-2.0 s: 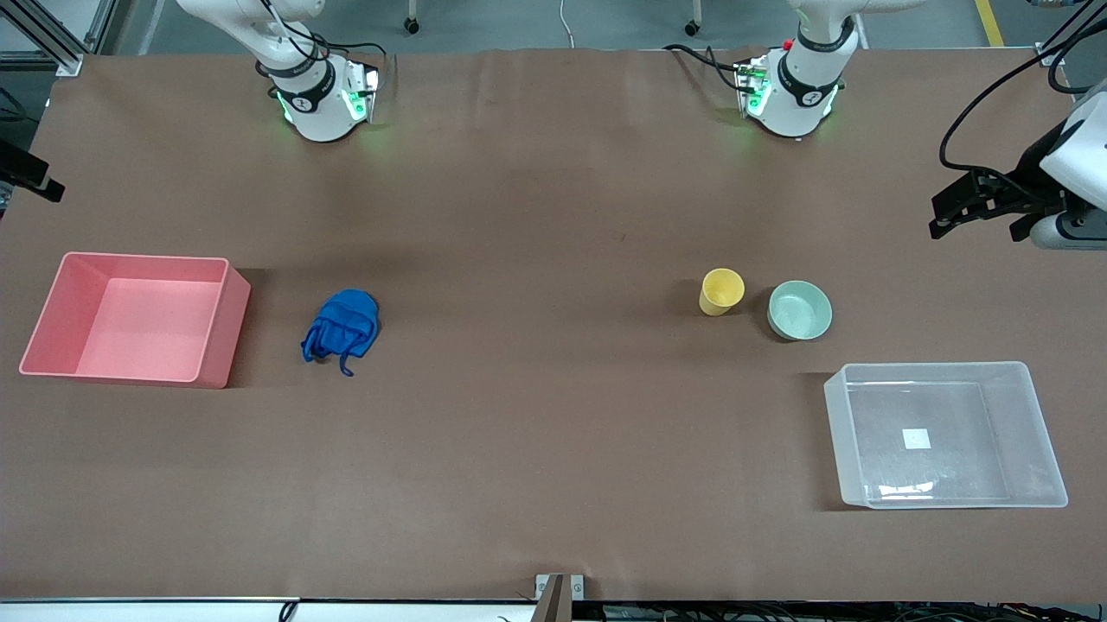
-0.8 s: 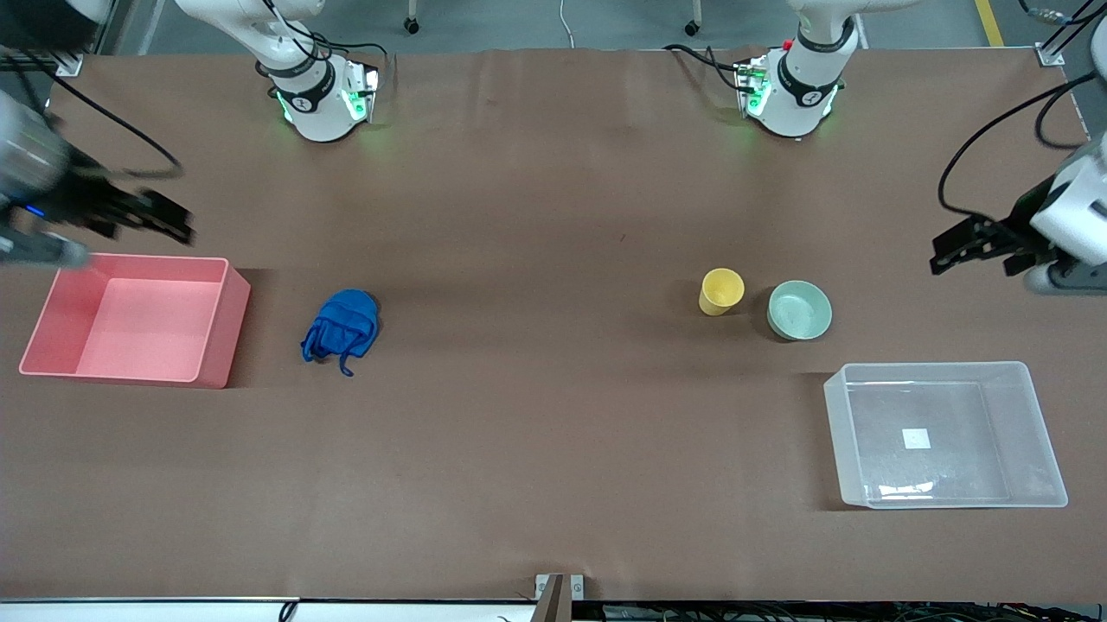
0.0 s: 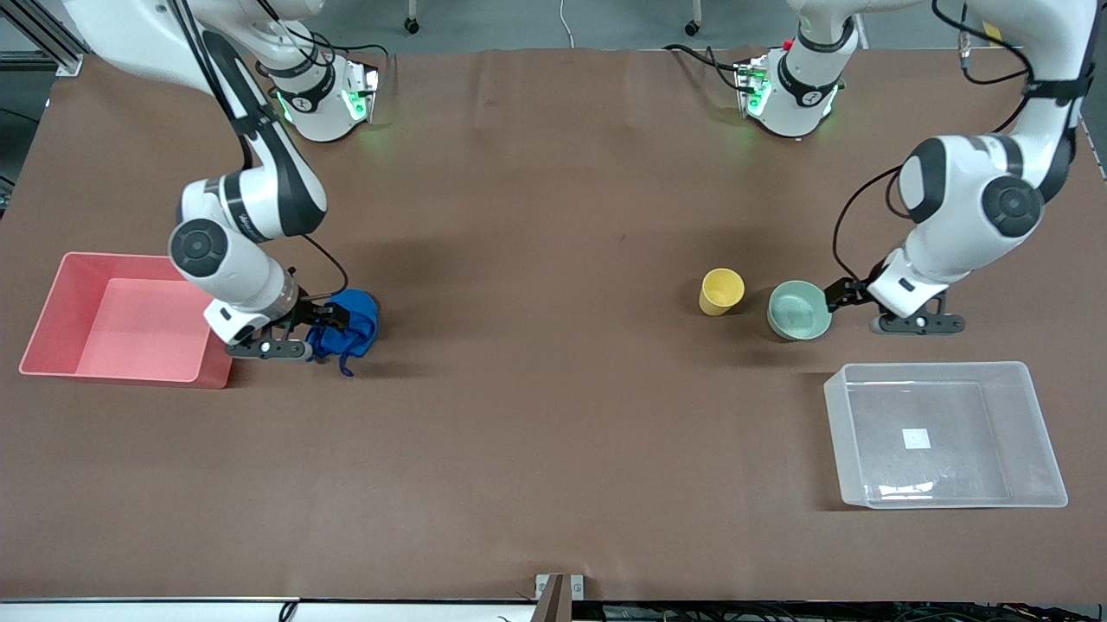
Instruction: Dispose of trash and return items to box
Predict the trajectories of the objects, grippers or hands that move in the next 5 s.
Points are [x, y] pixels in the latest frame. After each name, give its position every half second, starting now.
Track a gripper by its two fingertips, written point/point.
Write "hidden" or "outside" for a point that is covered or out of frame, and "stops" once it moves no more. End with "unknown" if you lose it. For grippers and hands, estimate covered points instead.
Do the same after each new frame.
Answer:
blue crumpled cloth: [343, 328] [343, 328] [343, 328] [339, 327] [301, 310] [219, 301] [147, 311] [167, 317] stops
mint green bowl: [799, 311] [799, 311] [799, 311] [797, 318] [804, 326] [846, 359] [897, 408] [908, 435] [894, 446] stops
robot's left gripper: [832, 308]/[879, 309] [812, 313]/[855, 314] [804, 320]/[836, 320] [817, 323]/[820, 323] [827, 331]/[829, 331] [884, 355]/[886, 356] [939, 420]/[941, 420] [936, 444]/[938, 444] [920, 451]/[929, 452] [955, 449]/[1008, 456] [922, 363]/[986, 372]
robot's right gripper: [293, 327]/[340, 328] [309, 329]/[353, 329] [310, 332]/[350, 332] [328, 333]/[337, 334] [293, 317]/[302, 318] [143, 294]/[152, 294] [87, 314]/[96, 313] [148, 319]/[160, 317] [108, 315]/[152, 310] [63, 275]/[123, 284] [11, 219]/[78, 229]

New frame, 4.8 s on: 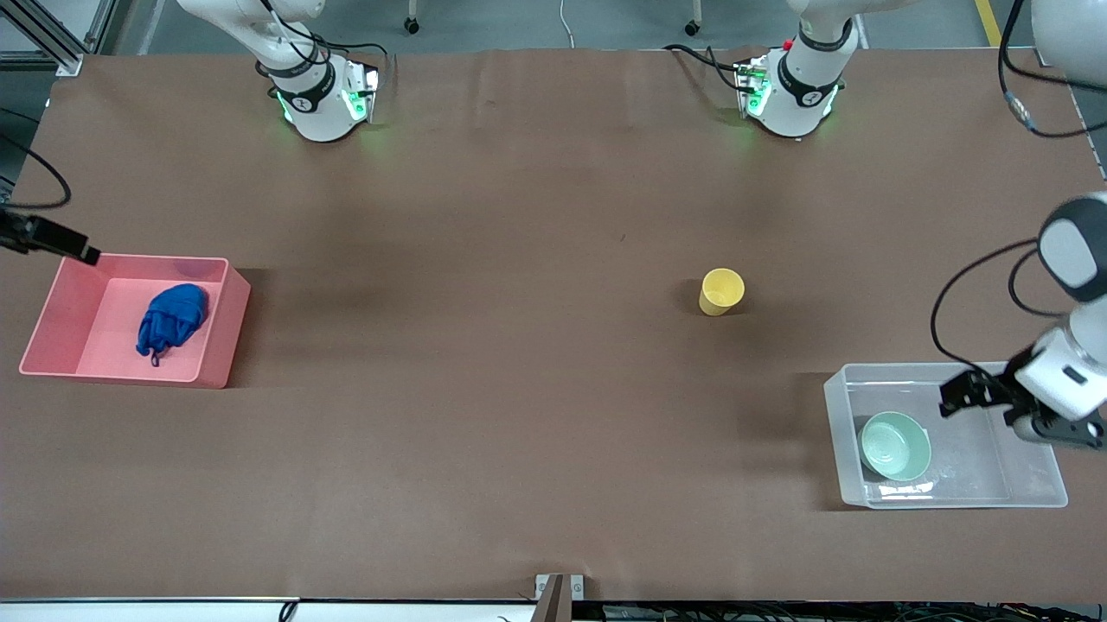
yellow cup: [721, 292] [721, 292] [721, 292] [721, 292] [721, 292] [716, 298] [775, 333] [874, 387] [916, 420] [917, 427] [913, 431]
robot's left gripper: [943, 409]/[1003, 417] [875, 310]/[935, 317] [778, 272]/[829, 281] [715, 282]/[759, 293] [716, 287]/[747, 296] [728, 303]/[729, 304] [777, 339]/[778, 339] [906, 397]/[909, 397] [938, 435]/[939, 436] [930, 433]/[932, 433] [935, 441]/[951, 445]
robot's right gripper: [30, 245]/[94, 255] outside/[58, 213] outside/[68, 218] stops

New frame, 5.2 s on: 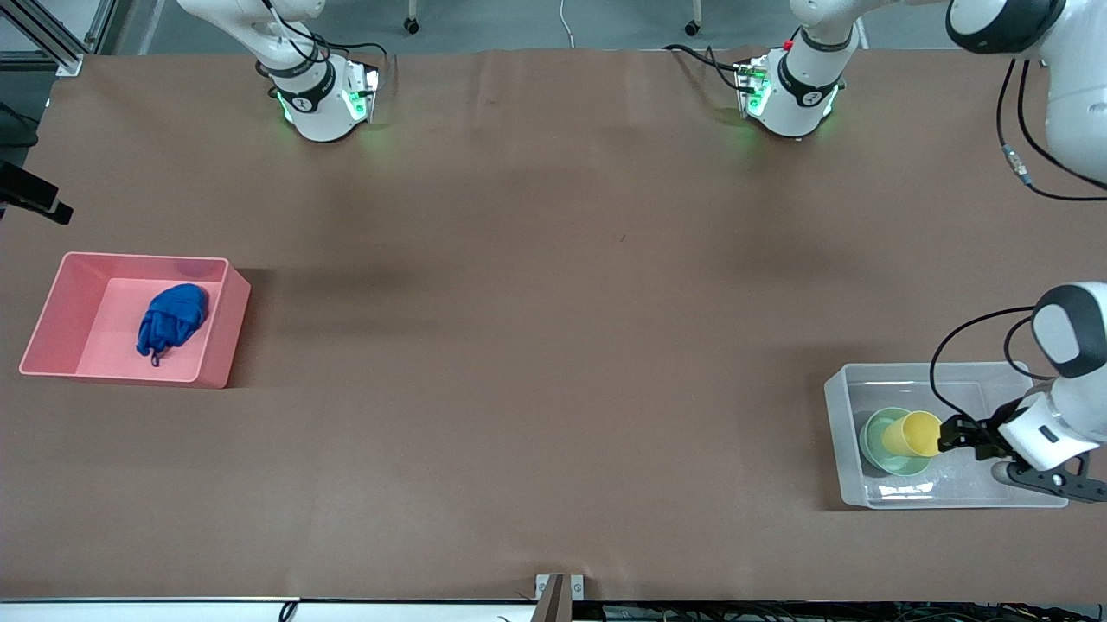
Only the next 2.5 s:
robot's left gripper: [942, 447]/[974, 454] [973, 403]/[1044, 417] [981, 297]/[1061, 310] [987, 223]/[1071, 235] [969, 208]/[1051, 217] [944, 211]/[1022, 218]

